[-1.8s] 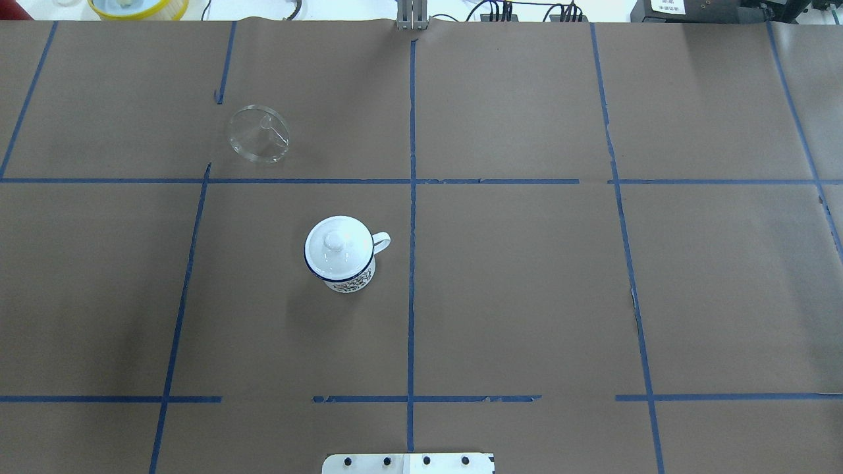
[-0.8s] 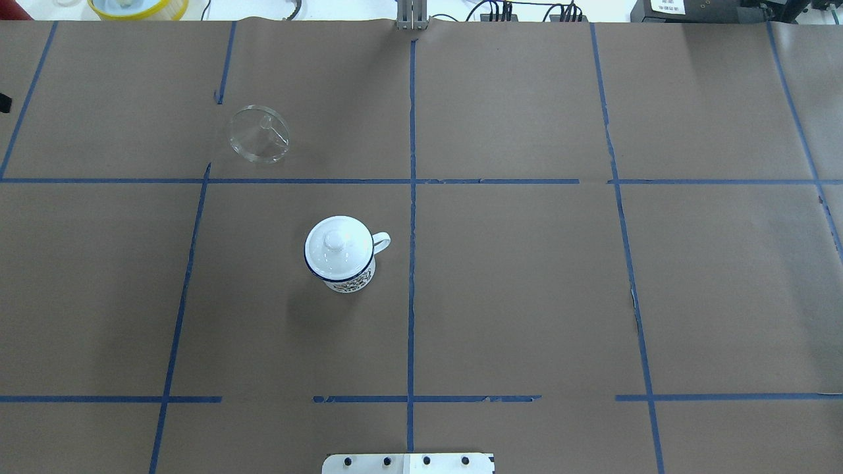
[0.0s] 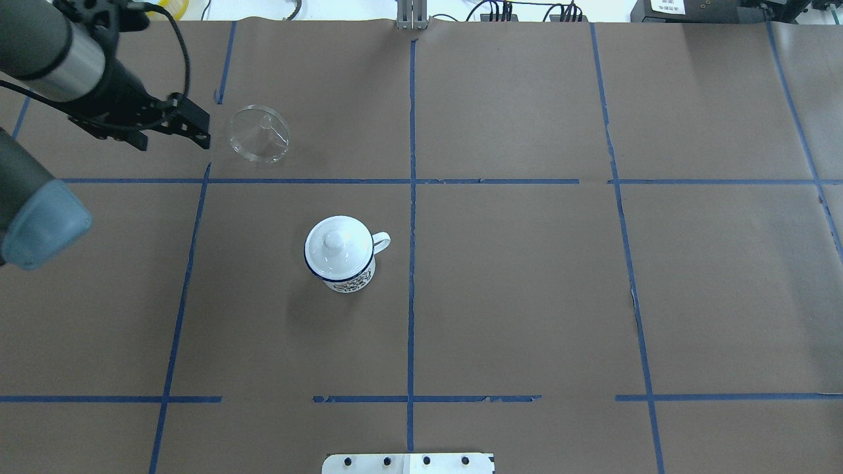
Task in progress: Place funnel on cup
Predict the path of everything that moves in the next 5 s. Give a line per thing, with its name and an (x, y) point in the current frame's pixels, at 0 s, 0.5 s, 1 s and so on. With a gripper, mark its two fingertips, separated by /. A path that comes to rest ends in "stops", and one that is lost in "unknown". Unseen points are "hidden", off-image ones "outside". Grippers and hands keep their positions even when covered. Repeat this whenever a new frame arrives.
white knobbed lid: (339, 248) (339, 248) (339, 248) (339, 248) (339, 248) (339, 248) (339, 248) (342, 248) (341, 246) (318, 232) (277, 237)
robot's left gripper: (184, 164)/(242, 164) (239, 198)/(296, 202) (278, 227)/(335, 228) (291, 234)/(347, 236) (298, 235)/(348, 237) (308, 239)/(352, 241) (318, 243)/(353, 245) (328, 243)/(351, 244) (329, 242)/(350, 243) (304, 224)/(326, 226) (247, 228)/(268, 231)

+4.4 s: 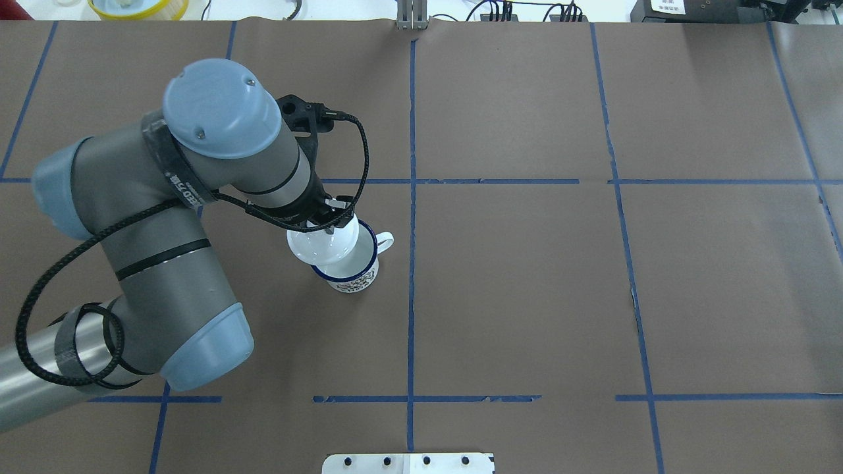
white knobbed lid: (323, 232) (282, 236) (243, 242) (238, 250) stops
robot's left gripper: (309, 228)/(331, 229) (254, 225)/(276, 228) (218, 245)/(237, 248) (223, 245)/(245, 248) (210, 206)/(260, 209) (240, 179)/(283, 157) (258, 149)/(285, 113) (254, 129)/(276, 90) (262, 120)/(277, 94) (275, 101)/(276, 98) (274, 69)/(275, 67)

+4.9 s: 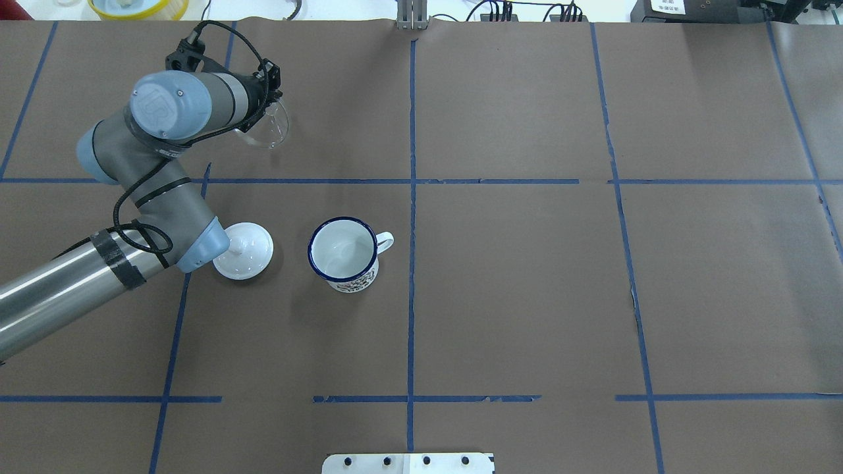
clear glass funnel: (262, 122) (265, 147) (268, 171) (282, 194) (305, 216) (328, 238) (336, 245) stops
robot's left gripper: (275, 76)/(276, 73) (271, 69)/(273, 66) (280, 116)/(283, 114) (328, 200)/(331, 199) (354, 227)/(357, 226) (365, 236)/(369, 235) (333, 242)/(384, 230) (321, 234)/(381, 221) (229, 165)/(289, 162) (39, 94)/(98, 106) outside

